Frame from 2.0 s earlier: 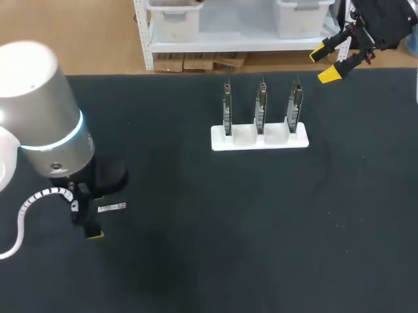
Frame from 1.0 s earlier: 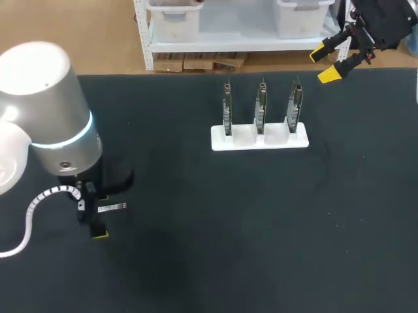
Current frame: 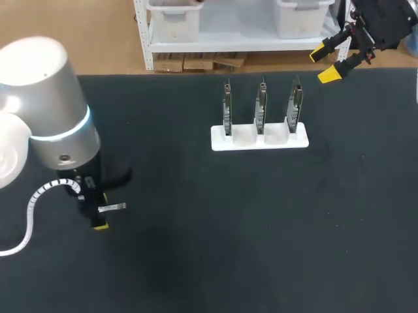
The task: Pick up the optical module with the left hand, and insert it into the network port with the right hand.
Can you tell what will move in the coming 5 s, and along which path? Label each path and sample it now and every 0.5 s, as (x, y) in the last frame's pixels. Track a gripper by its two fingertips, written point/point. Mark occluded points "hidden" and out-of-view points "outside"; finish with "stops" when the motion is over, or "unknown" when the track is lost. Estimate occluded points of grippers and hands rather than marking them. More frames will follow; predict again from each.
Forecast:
small silver optical module: (112, 207) (112, 209) (99, 199) (72, 183) (85, 158) (107, 137) (129, 117) (184, 71) (206, 56) (206, 57) (232, 46)
robot's left gripper: (103, 204)/(103, 227) (102, 213)/(102, 218) (89, 199)/(90, 204) (56, 195)/(57, 200) (77, 162)/(78, 168) (120, 122)/(120, 128) (123, 119)/(123, 125) (185, 69)/(185, 76) (211, 53)/(210, 59) (204, 60)/(203, 66) (223, 59)/(223, 65)

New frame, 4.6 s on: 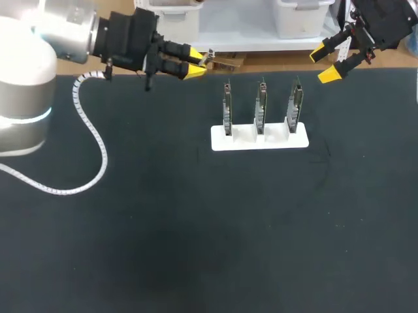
small silver optical module: (206, 58) (238, 44) (269, 30) (286, 23) (287, 17) (288, 15) (290, 20) (293, 23) (297, 25) (295, 28) (297, 24)
robot's left gripper: (205, 63)/(205, 69) (229, 52)/(229, 59) (275, 32)/(273, 39) (287, 26)/(285, 32) (287, 25)/(285, 31) (284, 15)/(282, 21) (288, 24)/(287, 30) (288, 31)/(288, 36) (296, 29)/(297, 35) (294, 35)/(295, 41) (296, 33)/(297, 38)

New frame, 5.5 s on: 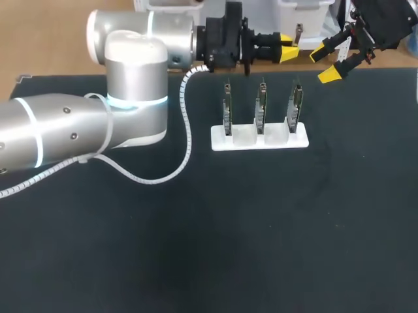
small silver optical module: (298, 36) (300, 48) (306, 48) (311, 49) (310, 53) (308, 57) (307, 56) (306, 58) (306, 59) (304, 57) (304, 56)
robot's left gripper: (296, 46)/(297, 50) (299, 57)/(299, 61) (306, 56)/(307, 60) (310, 59)/(311, 63) (309, 63)/(310, 67) (306, 67)/(308, 71) (306, 65)/(307, 69) (306, 67)/(307, 70) (305, 67)/(306, 71) (303, 65)/(305, 69) (302, 65)/(304, 69)

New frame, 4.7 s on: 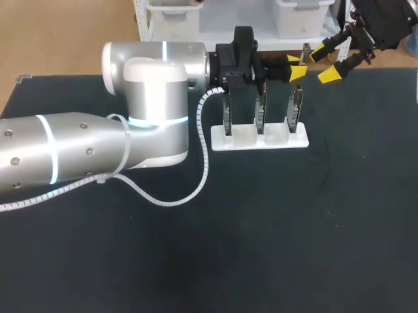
robot's left gripper: (303, 65)/(304, 69) (302, 65)/(303, 69) (302, 65)/(303, 69) (302, 65)/(303, 69) (302, 65)/(303, 69) (302, 65)/(303, 69) (302, 65)/(303, 69) (301, 61)/(305, 73) (299, 54)/(307, 80) (295, 47)/(301, 75) (283, 54)/(291, 77)
robot's right gripper: (320, 78)/(312, 59) (320, 78)/(312, 59) (324, 66)/(318, 45) (314, 56)/(305, 33) (304, 59)/(295, 36) (305, 57)/(297, 38) (302, 48)/(300, 45) stops

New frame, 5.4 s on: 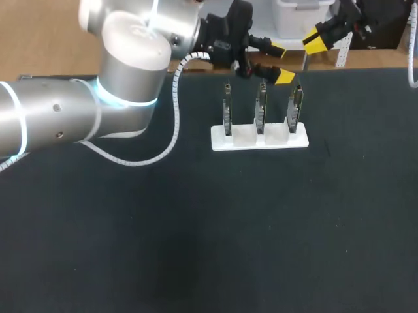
robot's left gripper: (283, 54)/(290, 77) (275, 60)/(284, 81) (274, 62)/(282, 83) (277, 64)/(285, 85) (281, 65)/(288, 86) (282, 67)/(288, 89) (282, 70)/(289, 91) stops

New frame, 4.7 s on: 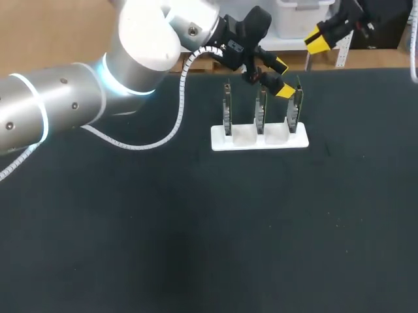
small silver optical module: (309, 58) (311, 60) (308, 65) (305, 69) (302, 72) (299, 73) (299, 74) (299, 76) (299, 77) (300, 79) (299, 81)
robot's right gripper: (308, 49)/(306, 45) (309, 51)/(307, 47) (307, 57)/(305, 53) (303, 61)/(302, 57) (300, 65)/(299, 61) (297, 66)/(296, 62) (298, 67)/(297, 63) (297, 68)/(295, 64) (298, 69)/(297, 66) (299, 72)/(298, 68) (300, 76)/(299, 72)

